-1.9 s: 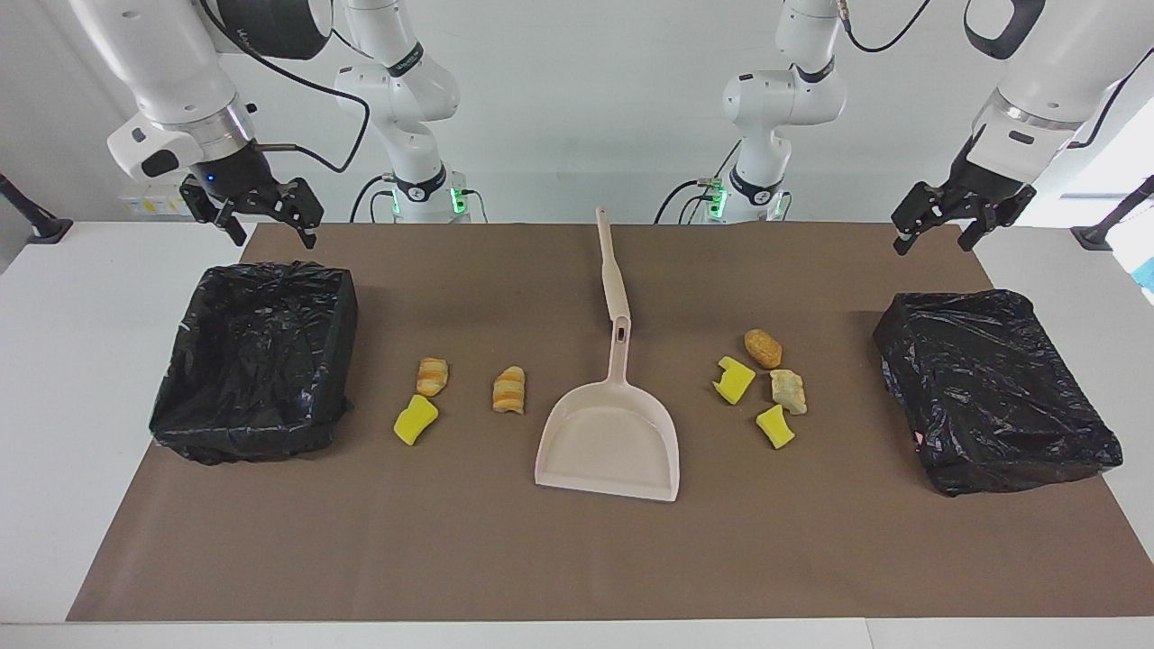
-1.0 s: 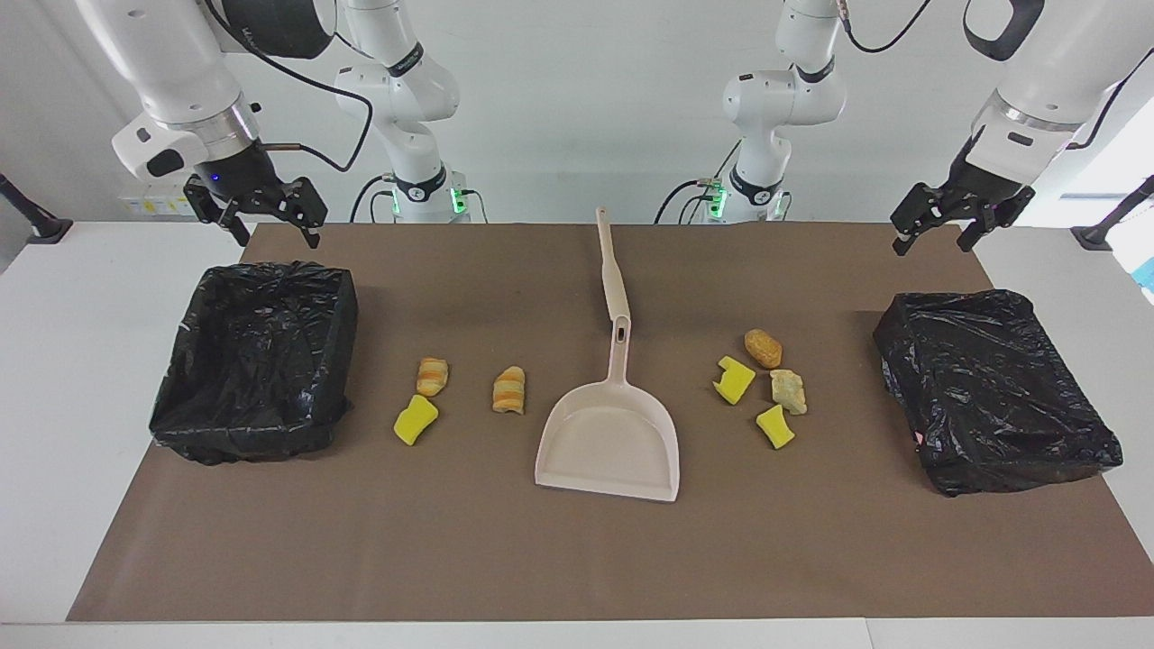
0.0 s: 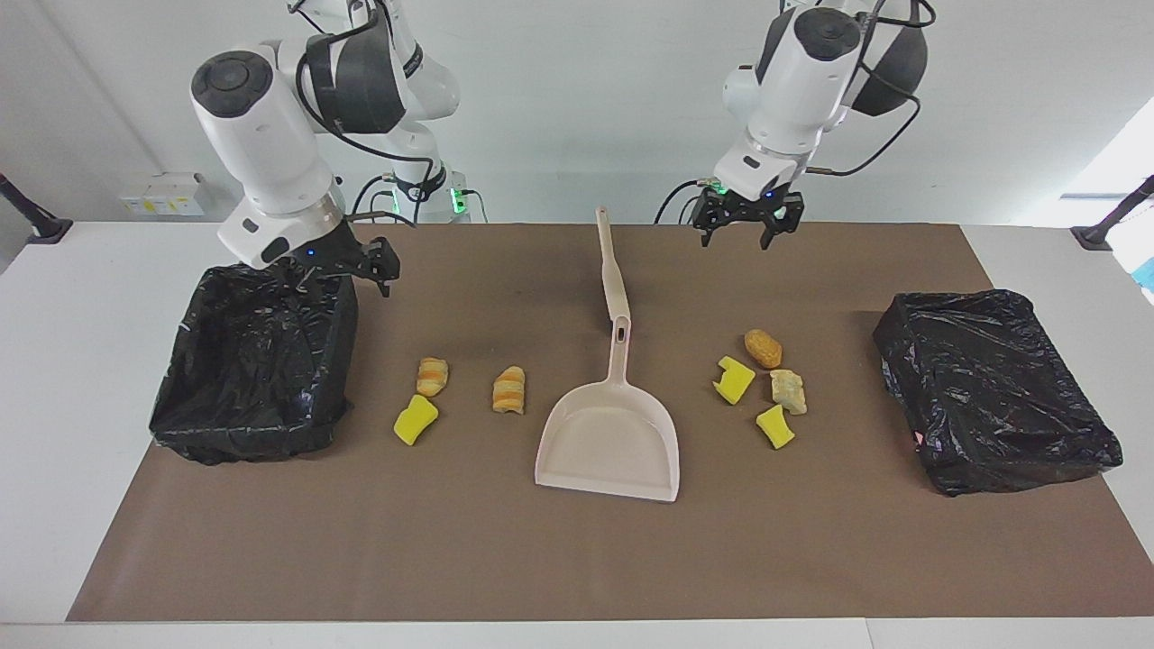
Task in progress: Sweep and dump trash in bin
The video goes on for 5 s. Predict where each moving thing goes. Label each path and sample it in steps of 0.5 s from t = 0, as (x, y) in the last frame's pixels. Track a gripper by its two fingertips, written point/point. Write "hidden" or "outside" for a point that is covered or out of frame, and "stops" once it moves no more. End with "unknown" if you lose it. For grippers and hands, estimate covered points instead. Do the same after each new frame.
beige hand brush: (613, 276) (613, 276) (613, 276) (613, 276) (617, 276) (649, 274) (768, 289) (850, 339) (838, 369) (800, 366) (781, 354)
pale pastry piece: (788, 389) (788, 389) (788, 389) (788, 389) (788, 389) (788, 389) (788, 389) (788, 389) (788, 389) (771, 379) (751, 370)
robot's left gripper: (710, 244)/(764, 246) (632, 242)/(680, 246) (590, 245)/(633, 248) (582, 235)/(624, 238) (596, 241)/(617, 242) (626, 235)/(638, 235) (775, 223)/(790, 224) (854, 298)/(869, 299) (837, 325)/(852, 328) (802, 315)/(815, 319) (802, 299)/(816, 301)
robot's right gripper: (318, 294)/(380, 290) (380, 340)/(439, 336) (387, 347)/(446, 343) (386, 347)/(444, 343) (386, 346)/(444, 342) (388, 345)/(446, 341) (450, 341)/(506, 342) (549, 335)/(602, 340) (591, 345)/(635, 348) (601, 352)/(618, 352) (584, 342)/(600, 339)

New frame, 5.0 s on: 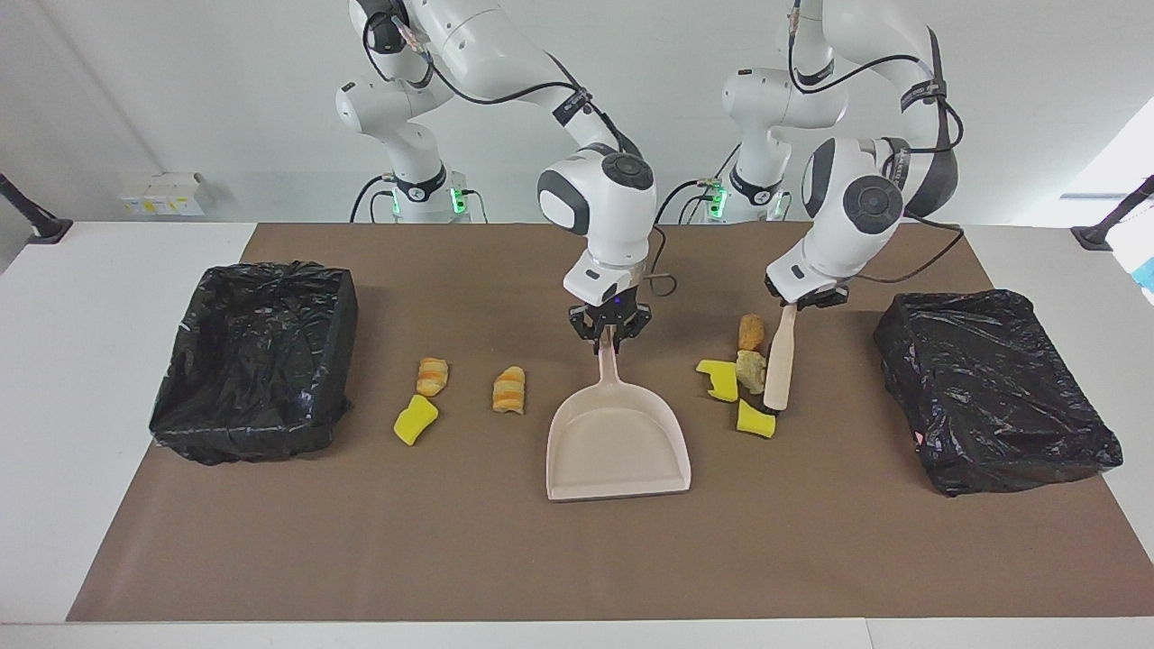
beige dustpan: (617, 429) (613, 393) (601, 361) (600, 357) (629, 362) (633, 364) (604, 341) (596, 330) (609, 335) (613, 340) (612, 329)
beige hand brush: (781, 353) (835, 350) (803, 332) (751, 335) (681, 323) (749, 344) (782, 383) (760, 379) (705, 332) (707, 291) (732, 274)
notched yellow sponge piece: (718, 379) (718, 379) (718, 379) (703, 384) (664, 393) (655, 393) (624, 367) (614, 355) (614, 349) (600, 340) (599, 332)
yellow sponge piece: (756, 420) (756, 422) (756, 422) (756, 422) (756, 422) (756, 424) (756, 422) (723, 400) (669, 348) (642, 312) (634, 302)
brown bread roll: (752, 334) (752, 334) (752, 334) (725, 328) (686, 305) stops
pale pastry piece: (750, 370) (752, 371) (752, 371) (732, 371) (654, 357) (623, 352) (595, 327) (588, 315) (602, 319) stops
robot's left gripper: (804, 298)/(818, 301) (801, 298)/(813, 296) (761, 286)/(774, 285) (702, 286)/(714, 287) (663, 276)/(675, 277) (740, 293)/(753, 294) (800, 344)/(814, 347) (776, 334)/(789, 338) (713, 285)/(725, 290) (720, 233)/(733, 236) (723, 222)/(735, 220)
robot's right gripper: (582, 340)/(598, 338) (549, 315)/(560, 306) (528, 340)/(530, 326) (541, 356)/(540, 342) (563, 364)/(562, 351) (559, 365)/(557, 351) (517, 335)/(518, 322) (519, 320)/(520, 307) (537, 323)/(539, 311) (535, 339)/(535, 327) (534, 333)/(532, 320)

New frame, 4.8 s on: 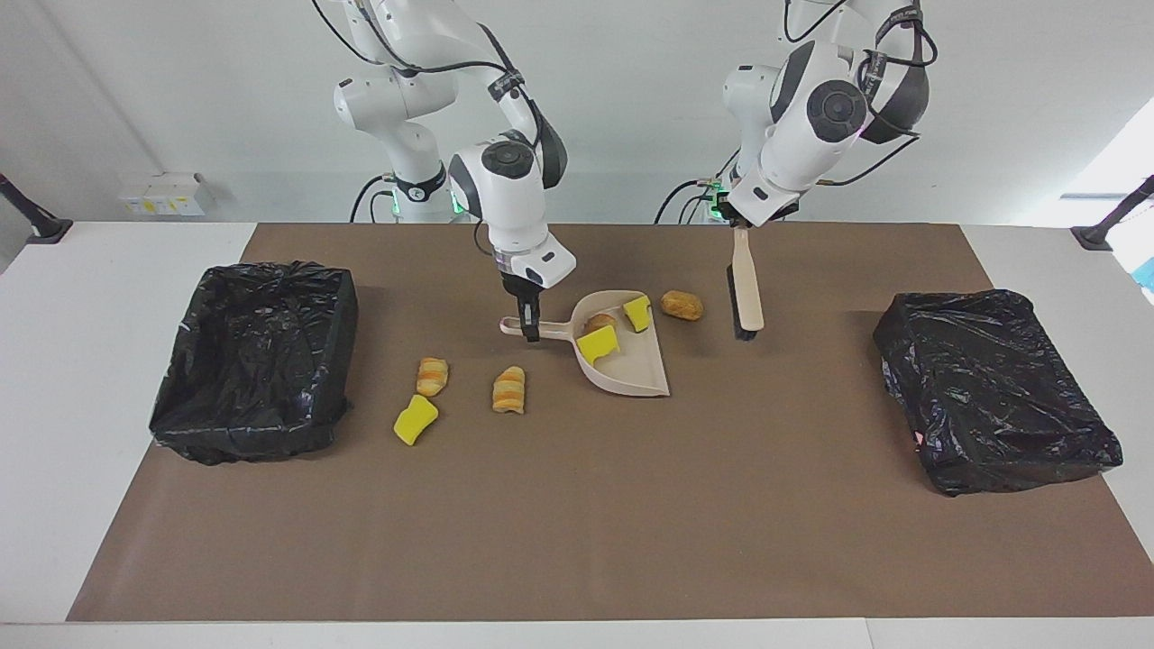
beige dustpan: (609, 341) (615, 312) (616, 315) (617, 326) (612, 338) (593, 336) (522, 327) (386, 316) (303, 308) (237, 302) (190, 296)
beige hand brush: (743, 276) (716, 272) (684, 278) (691, 291) (748, 315) (789, 337) (790, 344) (715, 317) (638, 288) (614, 287) (598, 287)
notched yellow sponge piece: (597, 343) (602, 316) (602, 319) (604, 328) (601, 340) (581, 337) (505, 327) (361, 316) (276, 308) (249, 316) (248, 349)
yellow sponge piece: (637, 314) (631, 283) (628, 283) (630, 292) (633, 305) (617, 302) (553, 291) (428, 279) (350, 272) (314, 300) (296, 317)
brown bread roll: (682, 305) (680, 306) (655, 308) (643, 320) (642, 338) (624, 336) (553, 329) (416, 320) (334, 314) (307, 339) (295, 357)
pale pastry piece: (600, 328) (599, 301) (600, 304) (603, 313) (601, 322) (582, 316) (515, 303) (387, 291) (308, 287) (279, 296) (279, 314)
robot's left gripper: (732, 223)/(745, 222) (696, 229)/(708, 226) (653, 238)/(665, 237) (667, 242)/(680, 241) (746, 270)/(759, 271) (790, 293)/(804, 294) (765, 287)/(780, 289) (675, 250)/(688, 252) (612, 243)/(624, 244) (590, 245)/(602, 245) (583, 248)/(595, 248)
robot's right gripper: (533, 340)/(533, 327) (541, 319)/(539, 307) (541, 322)/(540, 310) (544, 333)/(543, 320) (530, 337)/(531, 324) (472, 317)/(474, 303) (356, 298)/(363, 283) (241, 292)/(251, 277) (136, 268)/(147, 253) (71, 250)/(83, 235) (77, 245)/(88, 229)

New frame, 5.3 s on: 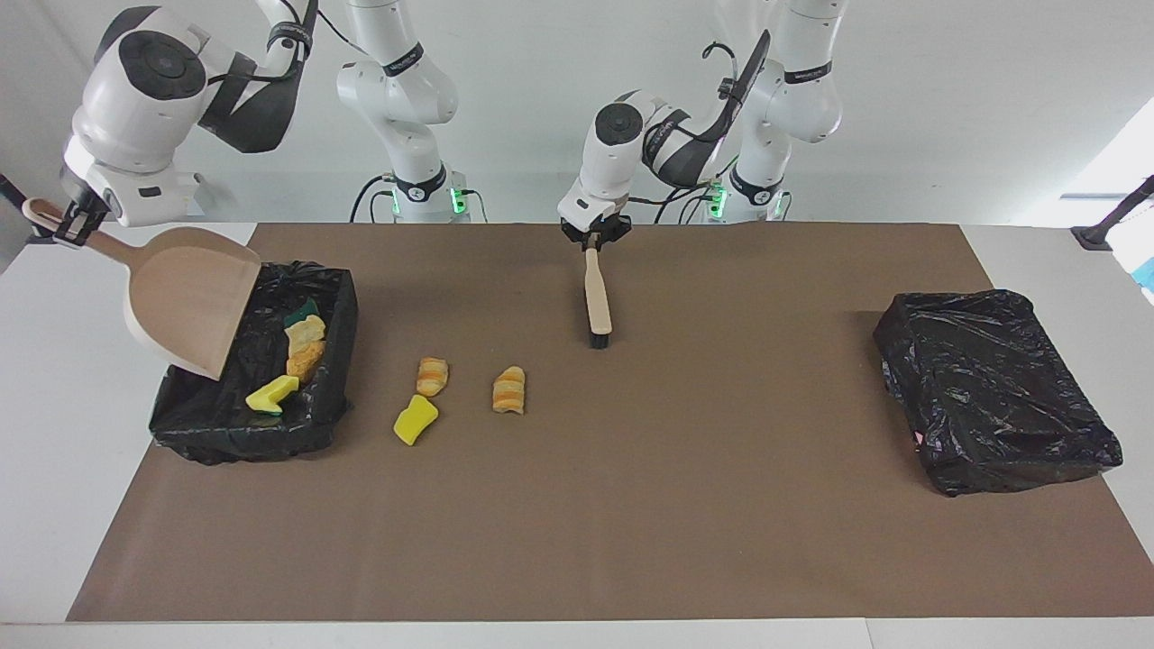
beige dustpan: (180, 294) (229, 294) (301, 319) (351, 349) (439, 394) (537, 429) (596, 451) (620, 467) stops
robot's left gripper: (584, 250)/(596, 250) (576, 255)/(619, 253) (649, 302)/(694, 297) (774, 320)/(823, 318) (860, 284)/(916, 287) (880, 227)/(942, 232) (875, 230)/(936, 235) (882, 232)/(943, 237) stops
robot's right gripper: (68, 241)/(78, 225) (113, 248)/(123, 232) (186, 271)/(199, 257) (293, 292)/(310, 281) (429, 327)/(448, 321) (534, 345)/(551, 342) (603, 382)/(620, 381) (589, 367)/(642, 365) (578, 294)/(627, 293) (568, 257)/(613, 256) (574, 249)/(610, 248)

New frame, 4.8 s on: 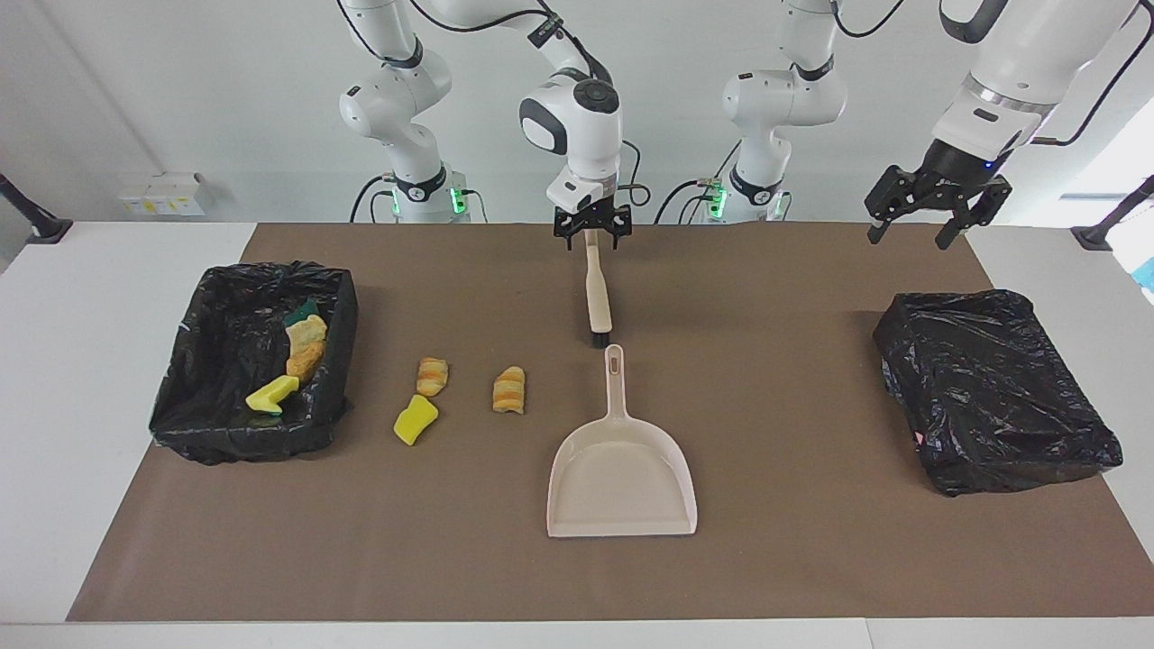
beige dustpan: (620, 467) (620, 467) (620, 467) (620, 467) (620, 467) (620, 467) (620, 467) (615, 464) (646, 442) (679, 420) (688, 383)
beige hand brush: (597, 288) (595, 288) (593, 288) (563, 276) (534, 271) (475, 283) (437, 294) (424, 308) (421, 317) stops
robot's left gripper: (877, 239)/(940, 244) (886, 250)/(950, 254) (888, 319)/(951, 320) (811, 368)/(872, 372) (692, 417)/(750, 422) (610, 398)/(664, 405) (586, 381)/(636, 387) (607, 377)/(624, 379) (688, 357)/(705, 366) (755, 331)/(768, 344) (758, 319)/(768, 333)
robot's right gripper: (572, 248)/(614, 247) (575, 251)/(605, 251) (586, 254)/(597, 253) (567, 237)/(579, 238) (504, 224)/(517, 227) (446, 241)/(459, 244) (432, 245)/(445, 248) (428, 256)/(442, 259) (425, 266)/(439, 268) stops

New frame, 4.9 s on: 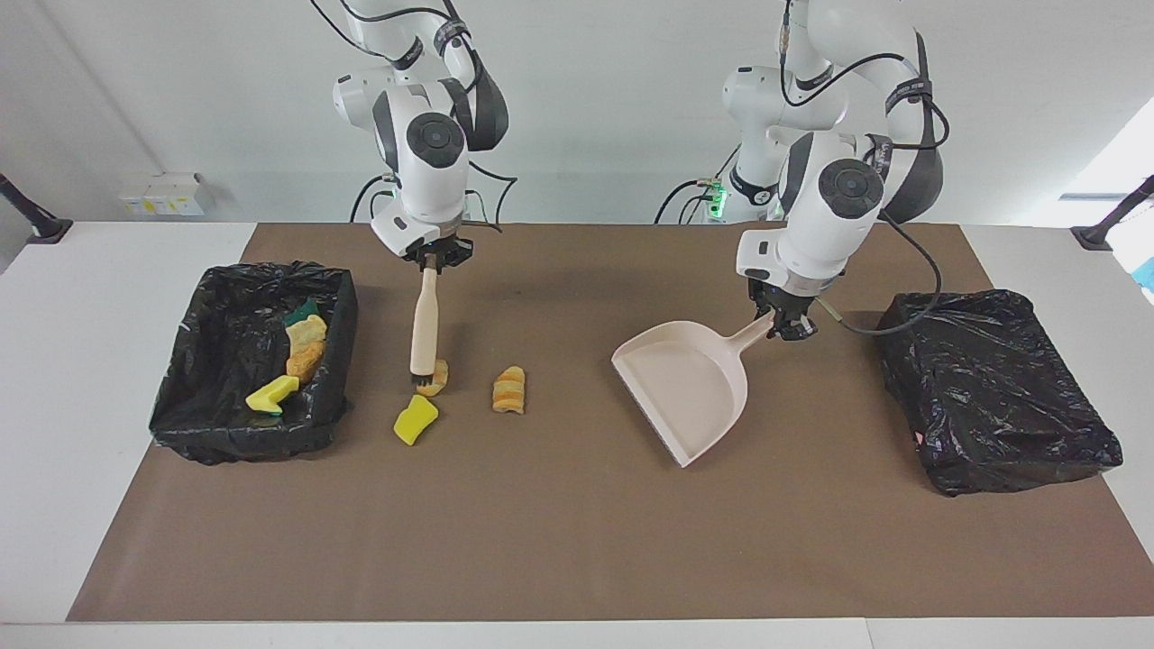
beige dustpan: (689, 384) (678, 373) (662, 366) (655, 364) (655, 364) (655, 364) (655, 364) (655, 364) (659, 374) (702, 376) (768, 371)
beige hand brush: (426, 321) (426, 332) (422, 346) (418, 355) (365, 371) (384, 378) (536, 370) (629, 338) (612, 322) (589, 303) (582, 284)
small striped croissant: (431, 377) (433, 377) (433, 379) (431, 391) (429, 391) (429, 391) (549, 372) (615, 357) (621, 367) (660, 374) (722, 370)
small striped croissant: (508, 389) (508, 389) (508, 389) (508, 389) (508, 389) (508, 389) (579, 375) (653, 356) (654, 366) (694, 370) (759, 365)
yellow sponge piece: (415, 418) (415, 418) (415, 424) (409, 434) (411, 436) (411, 436) (554, 417) (643, 392) (659, 408) (709, 414) (782, 410)
robot's left gripper: (759, 320)/(769, 333) (753, 320)/(763, 334) (738, 317)/(746, 330) (728, 316)/(736, 329) (729, 316)/(737, 329) (729, 316)/(737, 329) (729, 315)/(737, 328) (730, 314)/(738, 327) (723, 319)/(733, 332) (772, 318)/(784, 330) (901, 281)/(917, 293)
robot's right gripper: (426, 273)/(440, 274) (425, 279)/(438, 280) (421, 296)/(435, 297) (421, 303)/(435, 304) (375, 322)/(388, 324) (444, 342)/(458, 341) (540, 318)/(553, 315) (610, 292)/(622, 286) (595, 272)/(607, 268) (555, 246)/(569, 245) (595, 228)/(608, 228)

